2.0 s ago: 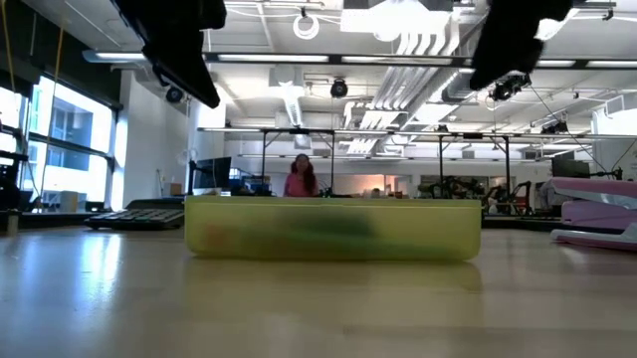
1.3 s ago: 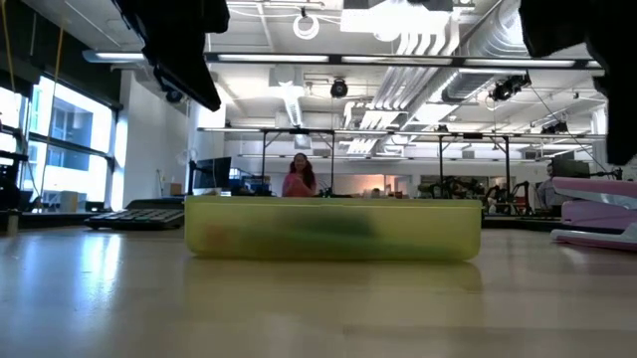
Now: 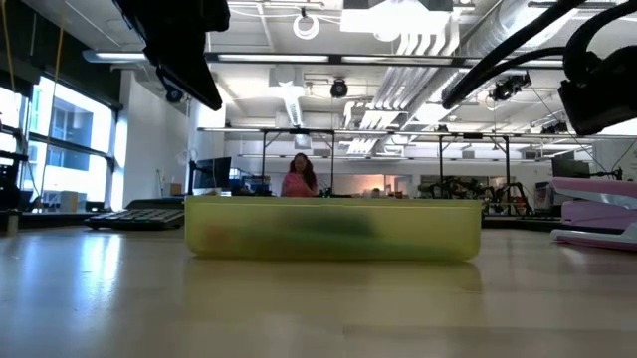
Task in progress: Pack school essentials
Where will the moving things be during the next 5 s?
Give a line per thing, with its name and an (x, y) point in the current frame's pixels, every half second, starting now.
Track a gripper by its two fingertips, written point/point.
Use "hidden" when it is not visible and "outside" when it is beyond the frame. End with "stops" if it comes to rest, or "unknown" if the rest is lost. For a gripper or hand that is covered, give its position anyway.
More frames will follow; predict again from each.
translucent yellow pencil case: (332, 228) (332, 228) (332, 228) (332, 228) (332, 228) (332, 228) (332, 228) (332, 228) (332, 228) (346, 228) (348, 228)
green-handled scissors: hidden hidden (625, 193) (577, 167) (500, 130) (425, 97) (353, 63) (338, 97) (345, 137) (358, 170) (344, 194)
robot's right gripper: outside outside outside (507, 156)/(505, 160) (430, 108)/(429, 111) (377, 40)/(376, 44) (311, 13)/(314, 17) (287, 49)/(290, 53) (291, 94)/(294, 98) (300, 141)/(302, 143) (297, 145)/(303, 150)

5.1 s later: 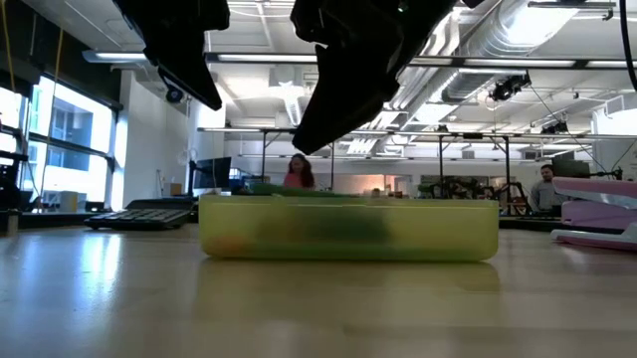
red pen: hidden hidden hidden hidden hidden hidden hidden hidden (381, 156) (364, 137) (349, 128)
robot's right gripper: (298, 147)/(305, 152) (323, 115)/(329, 119) (376, 123)/(381, 124) (400, 157)/(404, 158) (402, 207)/(403, 207) (395, 231)/(396, 230) (399, 238)/(399, 237) (397, 225)/(397, 225) (377, 170)/(378, 171) (356, 126)/(356, 128) (338, 129)/(338, 131)

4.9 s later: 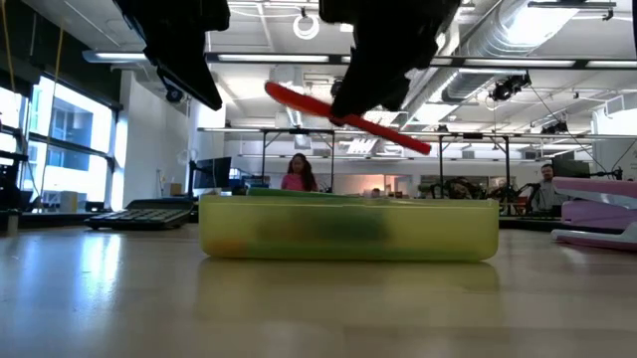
red pen: (347, 118) (359, 165) (372, 207) (377, 240) (377, 240) (377, 240) (377, 240) (378, 239) (382, 239) stops
robot's left gripper: (219, 108)/(219, 106) (219, 109)/(219, 106) (219, 108)/(219, 106) (219, 108)/(219, 106) (202, 100)/(201, 96) (224, 135)/(220, 132) (204, 165)/(195, 162) (201, 219)/(190, 218) (226, 233)/(219, 232) (235, 230)/(229, 230) (236, 230)/(230, 230)
robot's right gripper: (337, 116)/(337, 118) (342, 158)/(342, 160) (359, 190)/(359, 194) (357, 174)/(356, 188) (369, 107)/(371, 117) (392, 103)/(398, 107) (401, 136)/(407, 142) (390, 182)/(397, 189) (384, 214)/(391, 223) (383, 211)/(390, 220) (354, 199)/(357, 206)

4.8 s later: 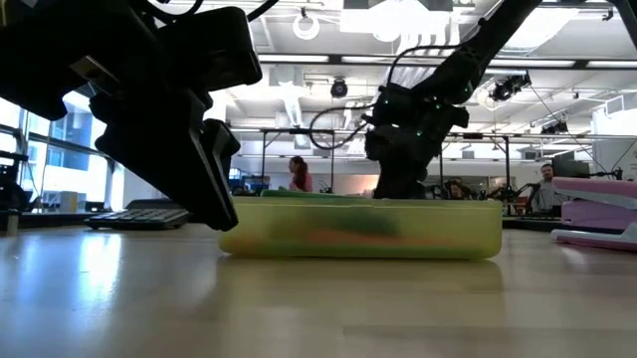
translucent yellow pencil case: (359, 228) (359, 228) (364, 228) (364, 228) (364, 228) (364, 228) (364, 228) (351, 227) (330, 227) (329, 227) (325, 221)
green-handled scissors: (351, 200) (351, 200) (356, 200) (356, 200) (356, 200) (356, 200) (356, 200) (345, 200) (327, 200) (326, 200) (322, 200)
red pen: (386, 239) (386, 239) (390, 238) (390, 238) (390, 238) (390, 238) (390, 238) (378, 238) (358, 238) stops
robot's left gripper: (236, 230)/(230, 230) (238, 230)/(232, 230) (245, 229)/(240, 229) (242, 230)/(236, 229) (242, 230)/(236, 230) (242, 230)/(236, 229) (249, 225)/(243, 224) (255, 219)/(250, 218) (253, 220)/(248, 218) (252, 218)/(246, 215) (266, 218)/(264, 215)
robot's right gripper: (374, 208)/(379, 216) (344, 196)/(347, 200) (344, 198)/(347, 201) (351, 202)/(355, 205) (340, 187)/(345, 190) (347, 217)/(352, 219) (348, 228)/(351, 230) (343, 221)/(344, 221) (344, 220)/(344, 221) (343, 207)/(343, 207) (342, 191)/(342, 191)

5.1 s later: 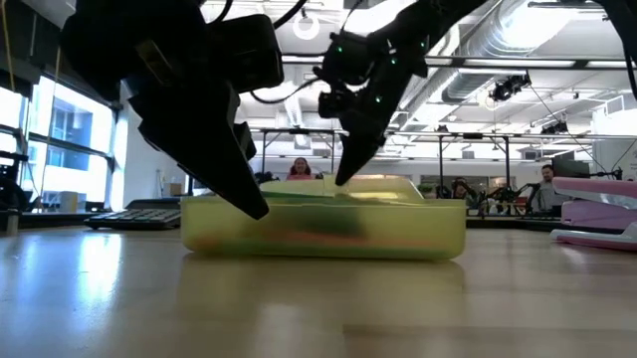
translucent yellow pencil case: (324, 221) (330, 217) (334, 213) (334, 212) (334, 210) (333, 207) (332, 205) (345, 205) (352, 205) stops
green-handled scissors: (321, 200) (326, 199) (329, 198) (329, 198) (329, 198) (328, 199) (327, 200) (338, 200) (343, 199) stops
red pen: (353, 239) (359, 237) (363, 237) (364, 237) (363, 238) (362, 239) (360, 240) (378, 241) (386, 242) stops
robot's left gripper: (267, 218)/(265, 215) (275, 215)/(274, 212) (287, 205)/(287, 202) (283, 207)/(281, 204) (281, 208)/(279, 205) (273, 211)/(269, 207) (274, 213)/(263, 203) (275, 195)/(262, 180) (236, 179)/(226, 174) (210, 157)/(203, 159) (220, 171)/(217, 171)
robot's right gripper: (339, 186)/(339, 186) (342, 176)/(342, 176) (342, 169)/(342, 169) (344, 161)/(344, 161) (344, 160)/(344, 160) (343, 160)/(343, 160) (345, 142)/(345, 142) (347, 140)/(347, 139) stops

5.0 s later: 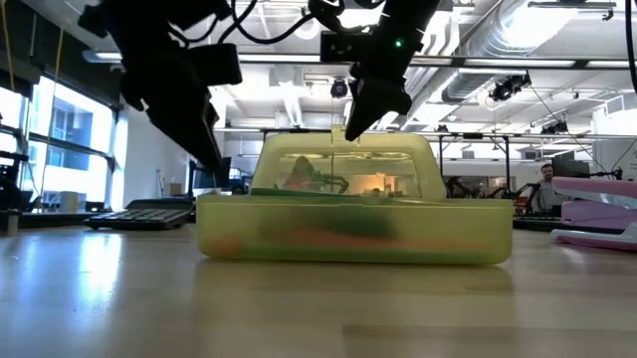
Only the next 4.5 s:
robot's left gripper: (223, 172)/(219, 171) (245, 169)/(244, 165) (255, 165)/(257, 160) (254, 163)/(254, 156) (238, 164)/(239, 160) (259, 169)/(259, 169) (280, 175)/(280, 175) (282, 168)/(282, 168) stops
robot's right gripper: (349, 139)/(349, 138) (349, 139)/(349, 138) (347, 138)/(347, 137) (344, 137)/(344, 137) (346, 138)/(346, 137) (339, 131)/(339, 130) (332, 126)/(332, 126) (332, 127)/(332, 125) (332, 125)/(332, 117) (359, 49)/(356, 66)

